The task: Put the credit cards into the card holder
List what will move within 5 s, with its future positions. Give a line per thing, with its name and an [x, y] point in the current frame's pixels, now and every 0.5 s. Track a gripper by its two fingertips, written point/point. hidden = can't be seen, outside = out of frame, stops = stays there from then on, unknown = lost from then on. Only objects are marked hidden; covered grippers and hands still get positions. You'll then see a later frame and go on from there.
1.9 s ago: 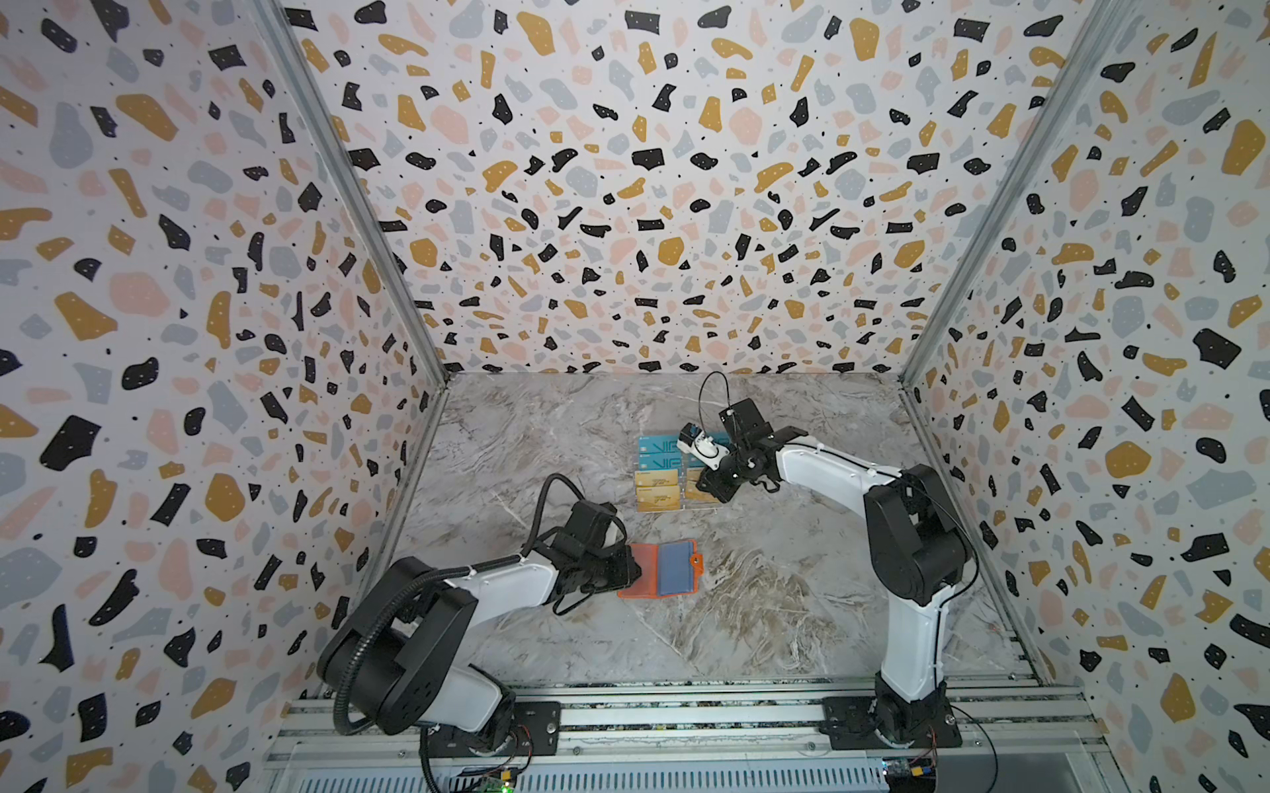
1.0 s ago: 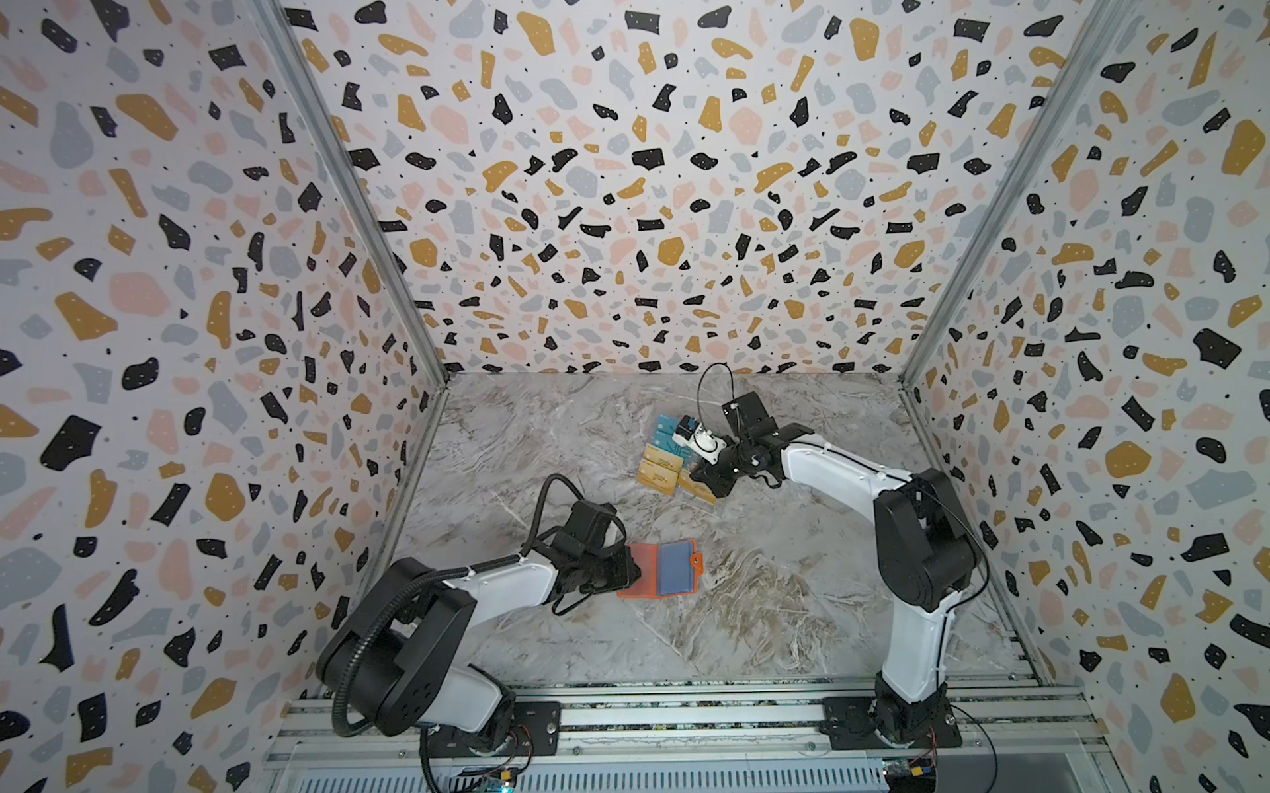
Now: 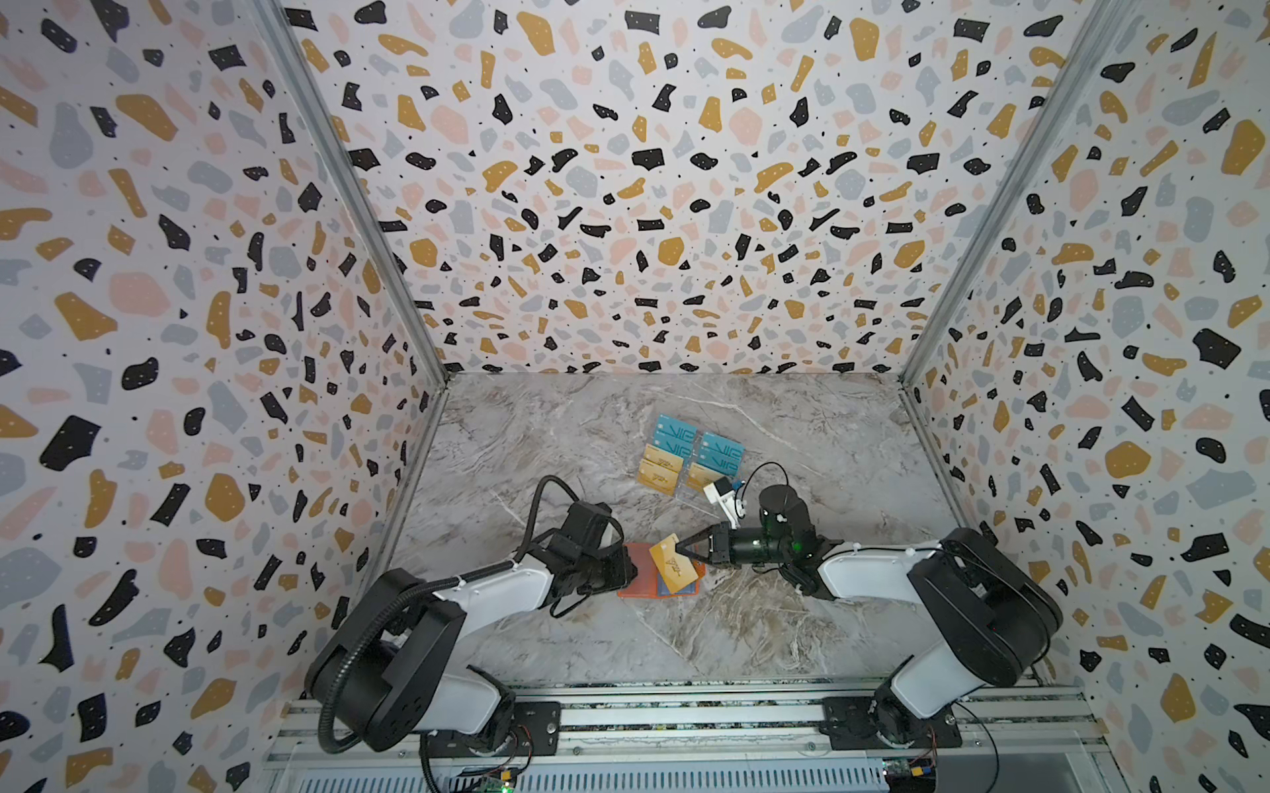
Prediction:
robot's right gripper: [678, 548]/[678, 548] [678, 555]/[678, 555] [679, 560]/[679, 560] [677, 556]/[677, 557] [674, 553]/[674, 553] [671, 555]/[671, 555] [666, 556]/[666, 556] [668, 556]/[668, 557] [664, 555]/[664, 555] [661, 555]/[661, 556] [654, 556]/[661, 561]

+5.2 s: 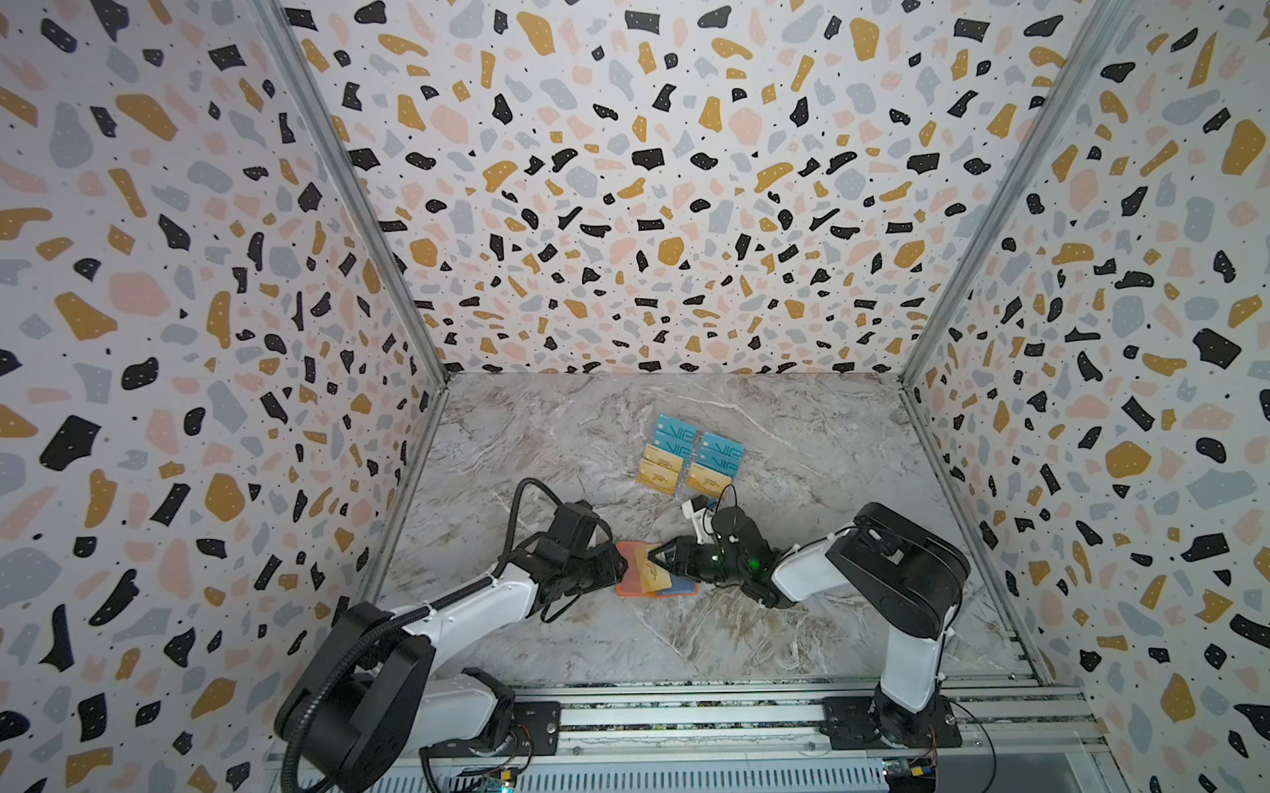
robot's left gripper: [610, 570]/[626, 565] [615, 570]/[625, 567] [620, 578]/[625, 576] [623, 577]/[627, 576] [625, 582]/[630, 580] [625, 582]/[635, 578] [633, 567]/[633, 567] [635, 578]/[635, 578] stops
robot's right gripper: [650, 557]/[659, 561] [641, 560]/[654, 563] [641, 566]/[656, 572] [634, 566]/[657, 570] [622, 573]/[643, 574] [636, 573]/[662, 571] [642, 575]/[668, 569] [648, 576]/[673, 568] [641, 583]/[665, 573] [638, 585]/[663, 573] [631, 580]/[656, 570]

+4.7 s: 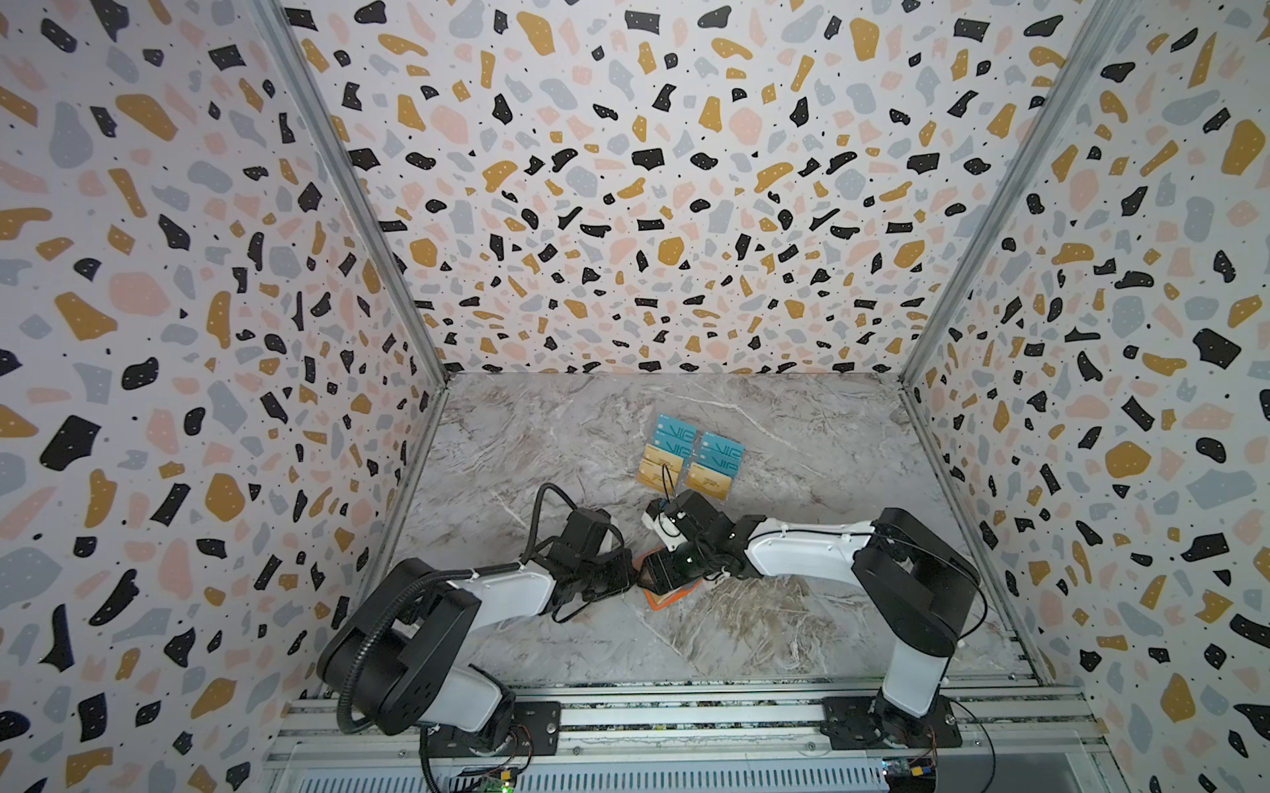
robot's left gripper: [639, 577]/[639, 577] [639, 577]/[639, 577] [643, 573]/[643, 573] [645, 568]/[645, 568] [646, 566]/[646, 566] [645, 565]/[645, 565] [641, 564]/[641, 564] [639, 539]/[644, 538] [680, 549]/[688, 547] [681, 561]/[692, 558] [683, 564]/[694, 561]
robot's right gripper: [635, 584]/[659, 574] [632, 579]/[657, 569] [643, 572]/[670, 563] [656, 565]/[680, 558] [655, 576]/[678, 568] [651, 583]/[674, 574] [654, 579]/[677, 571] [678, 566]/[693, 562] [702, 570]/[708, 568] stops

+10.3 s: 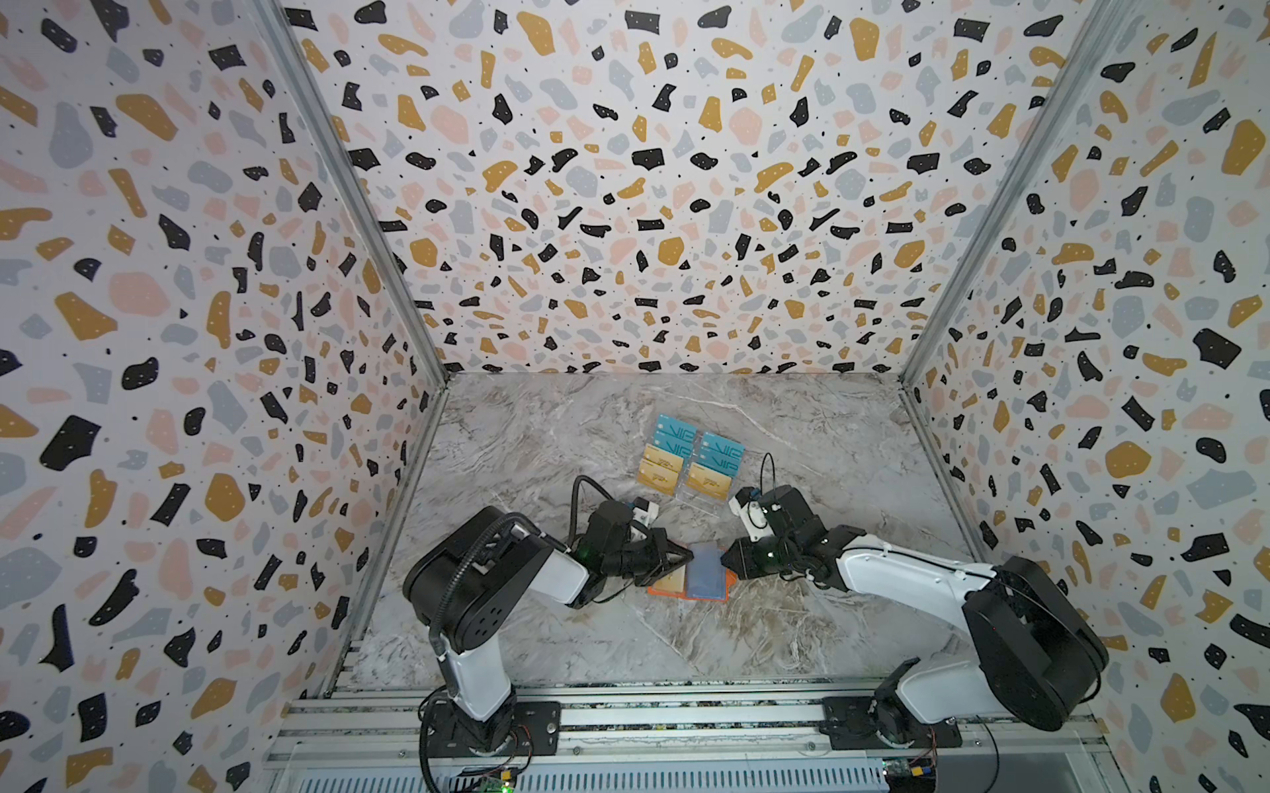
robot's left gripper: [692, 556]/[692, 556] [691, 558]/[691, 558] [687, 557]/[695, 550] [662, 544]/[678, 538] [642, 548]/[658, 541] [631, 564]/[651, 559] [646, 573]/[652, 570] [653, 565]/[653, 565] stops
robot's right gripper: [720, 561]/[725, 560] [714, 567]/[718, 567] [699, 566]/[703, 566] [681, 561]/[685, 560] [673, 567]/[677, 566] [667, 564]/[671, 563] [665, 567]/[668, 566] [666, 564]/[670, 563] [656, 496]/[666, 493] [644, 463]/[655, 458] [650, 462]/[662, 456]

